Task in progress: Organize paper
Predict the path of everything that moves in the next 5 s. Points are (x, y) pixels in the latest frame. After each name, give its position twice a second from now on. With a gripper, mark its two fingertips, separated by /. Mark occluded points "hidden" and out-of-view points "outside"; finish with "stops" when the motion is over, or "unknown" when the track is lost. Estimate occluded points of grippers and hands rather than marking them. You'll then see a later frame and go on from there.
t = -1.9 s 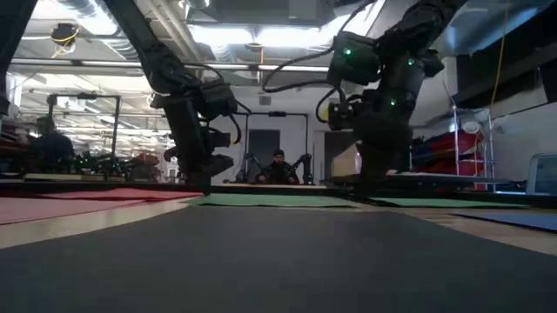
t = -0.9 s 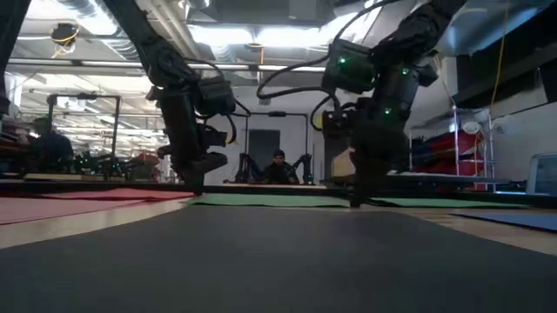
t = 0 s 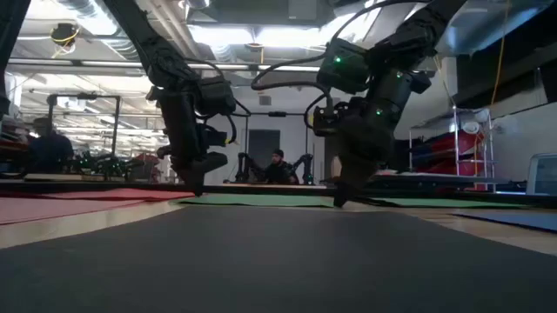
left gripper: (197, 197)/(200, 196) (197, 197)/(200, 196) (198, 197)/(201, 196) (198, 197)/(201, 196) (200, 196)/(204, 195) (201, 196)/(204, 195) (202, 196)/(205, 195) (206, 197)/(210, 195) (212, 196)/(215, 194) (215, 191)/(219, 189) (219, 186)/(222, 184)
right gripper: (339, 208)/(335, 206) (331, 200)/(327, 198) (305, 207)/(302, 204) (305, 207)/(302, 204) (305, 207)/(302, 204) (305, 207)/(301, 204) (306, 207)/(303, 204) (350, 192)/(345, 190) (394, 181)/(387, 179) (395, 192)/(389, 189) (396, 203)/(390, 199)

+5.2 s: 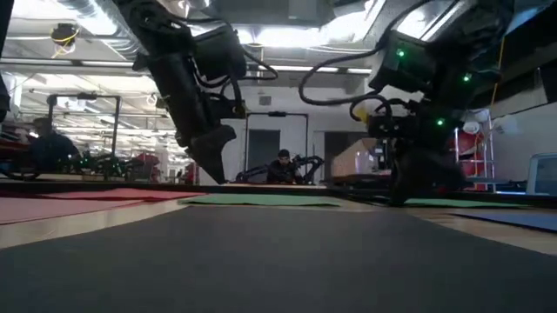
green paper sheet: (433, 203) (431, 198) (433, 203) (433, 203) (433, 203) (433, 203) (433, 203) (433, 203) (428, 197) (417, 199) (386, 191)
left gripper: (220, 184)/(224, 183) (219, 184)/(223, 183) (218, 185)/(222, 183) (218, 186)/(221, 184) (218, 186)/(221, 184) (218, 186)/(221, 184) (218, 186)/(221, 184) (218, 185)/(222, 184) (218, 186)/(221, 184) (220, 179)/(223, 177) (226, 151)/(230, 148)
right gripper: (397, 207)/(391, 203) (393, 205)/(388, 201) (385, 193)/(379, 190) (382, 187)/(375, 183) (394, 199)/(387, 195) (392, 205)/(387, 201) (389, 207)/(383, 203) (386, 208)/(380, 204) (386, 206)/(382, 203) (376, 193)/(372, 191) (339, 162)/(335, 159)

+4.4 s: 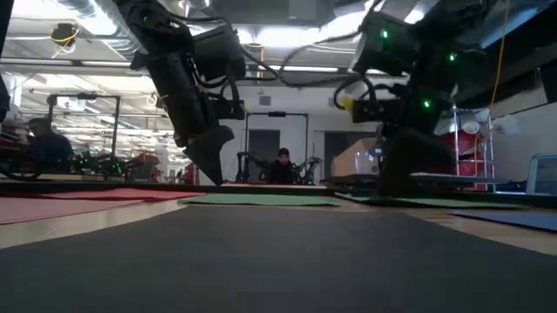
green paper sheet: (422, 201) (394, 193) (355, 185) (327, 179) (298, 180) (270, 181) (266, 180) (263, 181) (259, 189) (260, 192) (261, 195)
left gripper: (218, 185)/(222, 183) (226, 156)/(230, 153) (227, 133)/(231, 130) (216, 129)/(220, 124) (198, 126)/(203, 121) (181, 123)/(185, 118) (181, 123)/(185, 118) (181, 124)/(185, 119) (178, 127)/(183, 122) (182, 140)/(187, 135) (186, 152)/(191, 148)
right gripper: (384, 200)/(379, 197) (345, 166)/(341, 163) (314, 143)/(311, 140) (283, 127)/(279, 124) (248, 133)/(244, 129) (212, 138)/(209, 135) (208, 135)/(205, 132) (205, 137)/(201, 133) (203, 155)/(198, 150) (226, 146)/(222, 142) (250, 137)/(246, 134)

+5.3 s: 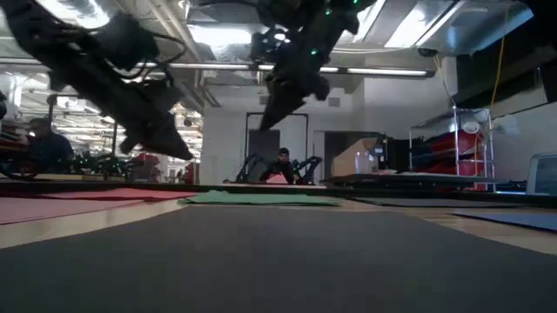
left gripper: (189, 160)/(193, 156) (209, 187)/(213, 184) (204, 192)/(208, 190) (203, 196)/(208, 193) (204, 197)/(209, 194) (205, 197)/(210, 194) (205, 197)/(210, 193) (205, 197)/(211, 193) (205, 197)/(211, 193) (205, 180)/(210, 177) (186, 200)/(191, 197)
right gripper: (264, 132)/(260, 130) (305, 156)/(301, 154) (328, 187)/(324, 185) (330, 195)/(326, 193) (331, 194)/(328, 192) (332, 199)/(329, 198) (329, 200)/(325, 199) (325, 200)/(321, 198) (327, 185)/(324, 183) (345, 192)/(340, 190) (357, 206)/(353, 204)

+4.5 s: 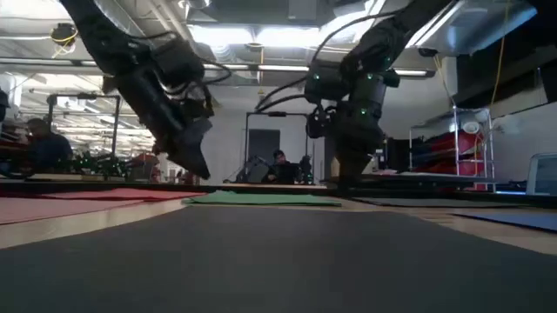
left gripper: (205, 180)/(210, 177) (186, 200)/(191, 197) (187, 200)/(192, 197) (187, 200)/(192, 197) (190, 197)/(194, 194) (196, 172)/(200, 170) (199, 170)/(204, 167) (201, 169)/(206, 165) stops
right gripper: (345, 192)/(340, 190) (357, 206)/(353, 204) (346, 206)/(342, 204) (337, 206)/(333, 203) (345, 207)/(341, 204) (345, 207)/(341, 204) (372, 205)/(367, 203) (385, 207)/(381, 204) (399, 208)/(395, 205) (405, 208)/(400, 205) (414, 207)/(410, 204)

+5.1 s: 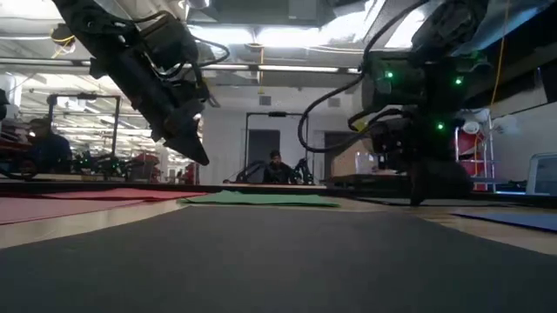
right gripper: (416, 207)/(412, 204) (413, 203)/(409, 200) (413, 196)/(407, 193) (411, 199)/(405, 196) (408, 202)/(404, 200) (407, 205)/(402, 203) (408, 207)/(404, 204) (410, 208)/(405, 205) (411, 207)/(406, 204) (410, 197)/(404, 194) (406, 198)/(399, 195)

